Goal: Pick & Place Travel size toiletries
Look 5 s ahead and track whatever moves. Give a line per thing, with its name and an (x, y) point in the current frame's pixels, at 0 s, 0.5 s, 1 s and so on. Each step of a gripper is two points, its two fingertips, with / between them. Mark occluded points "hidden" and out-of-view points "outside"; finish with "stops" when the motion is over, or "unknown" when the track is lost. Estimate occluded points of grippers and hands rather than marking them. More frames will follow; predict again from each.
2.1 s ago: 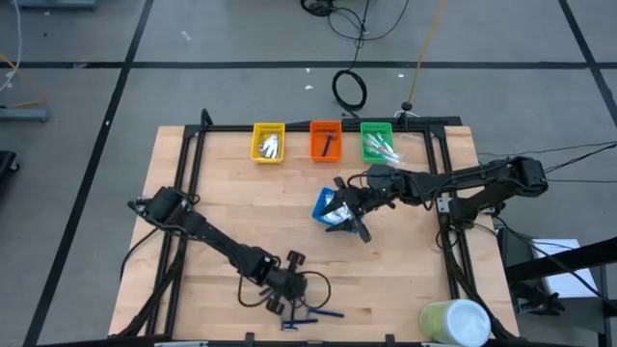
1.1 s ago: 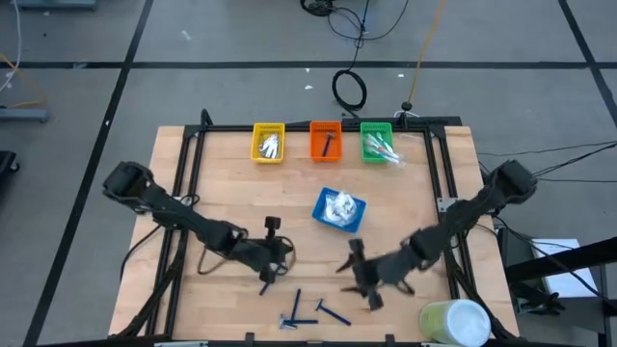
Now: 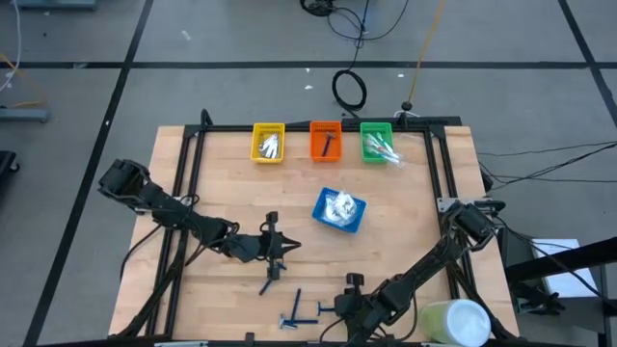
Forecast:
blue disposable razor: (335, 309) (327, 283) (319, 256) (321, 209) (325, 157) (328, 142) stops
robot's left gripper: (302, 244)/(302, 245) (301, 246)/(302, 247) (303, 241)/(303, 243) (304, 221)/(304, 222) (297, 209)/(297, 210) (297, 209)/(297, 210) (290, 211)/(290, 212) (278, 258)/(281, 271) (269, 268)/(274, 278) (269, 269)/(273, 278) (277, 267)/(277, 267)
robot's right gripper: (342, 310)/(342, 300) (348, 296)/(348, 295) (330, 275)/(330, 273) (321, 162)/(322, 161) (325, 145)/(326, 144) (328, 141)/(331, 139) (319, 145)/(326, 134) (331, 174)/(336, 157) (332, 193)/(335, 176) (333, 198)/(336, 181) (333, 199)/(336, 181)

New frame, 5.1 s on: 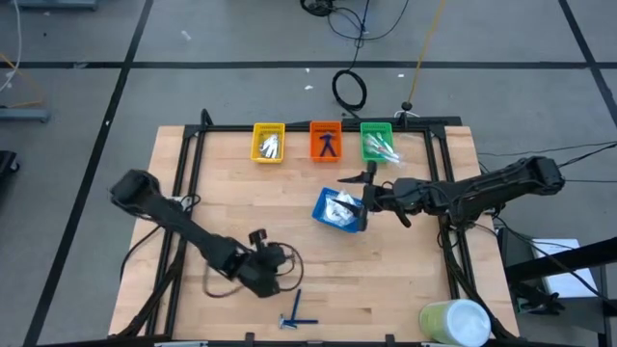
blue disposable razor: (294, 308) (294, 308) (294, 308) (294, 308) (294, 308) (294, 308) (294, 308) (299, 305) (346, 273) (355, 269) (355, 271)
blue disposable razor: (298, 322) (298, 322) (298, 322) (298, 322) (298, 322) (298, 322) (298, 322) (306, 319) (316, 300) stops
robot's left gripper: (282, 261)/(282, 262) (308, 200)/(308, 201) (327, 141)/(328, 142) (322, 130)/(327, 135) (305, 166)/(305, 181) (283, 276)/(277, 290) (274, 339)/(274, 340) (290, 324)/(290, 324) (319, 246)/(319, 247) (303, 244)/(303, 245) (300, 243)/(300, 246)
robot's right gripper: (334, 199)/(337, 181) (344, 197)/(347, 179) (345, 181)/(352, 164) (345, 180)/(352, 163) (345, 187)/(351, 169) (340, 193)/(345, 176) (337, 199)/(342, 183) (337, 207)/(341, 190) (341, 219)/(344, 202) (360, 268)/(361, 252) (364, 276)/(363, 261)

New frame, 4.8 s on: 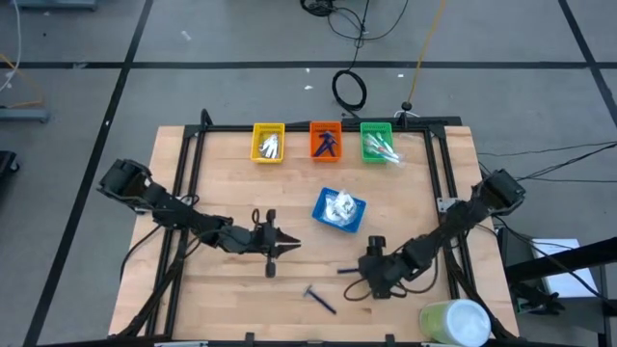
blue disposable razor: (355, 271) (354, 272) (345, 258) (331, 199) (325, 139) (319, 150) stops
robot's right gripper: (363, 277)/(363, 260) (364, 271)/(363, 265) (360, 267)/(359, 266) (331, 195)/(332, 194) (328, 144)/(329, 143) (323, 146)/(328, 139) (324, 226)/(323, 210) (329, 308)/(325, 288) (321, 309)/(321, 291) (335, 295)/(335, 279) (339, 291)/(339, 283)

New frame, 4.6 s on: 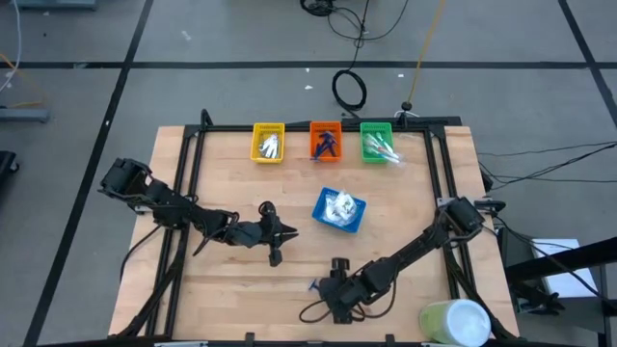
blue disposable razor: (325, 296) (325, 294) (326, 292) (336, 290) (334, 287) (335, 288) (340, 288) (341, 263) (328, 212) (329, 185) (332, 169)
robot's right gripper: (336, 295)/(336, 280) (339, 290)/(339, 283) (339, 287)/(338, 286) (338, 289)/(338, 288) (336, 287)/(335, 286) (338, 289)/(337, 287) (341, 293)/(341, 292) (339, 268)/(339, 267) (326, 218)/(326, 217) (327, 189)/(327, 188) (331, 171)/(331, 170)

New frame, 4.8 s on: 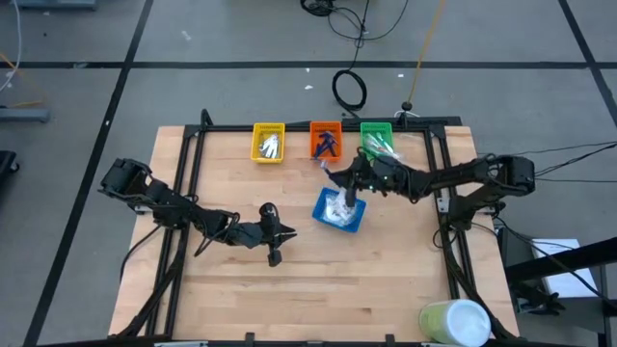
blue disposable razor: (331, 173) (335, 162) (339, 150) (338, 144) (332, 141) stops
robot's left gripper: (296, 231)/(297, 234) (296, 231)/(297, 234) (296, 231)/(297, 234) (296, 231)/(297, 234) (296, 231)/(297, 234) (296, 231)/(297, 235) (296, 231)/(297, 234) (263, 205)/(263, 209) (241, 199)/(241, 203) stops
robot's right gripper: (329, 177)/(329, 177) (334, 163)/(334, 162) (339, 152)/(340, 151) (344, 148)/(345, 147) (335, 139)/(336, 138) (327, 142)/(328, 140) (324, 138)/(329, 134) (363, 161)/(365, 154) (394, 182)/(395, 175) (395, 195)/(394, 188) (387, 191)/(387, 184)

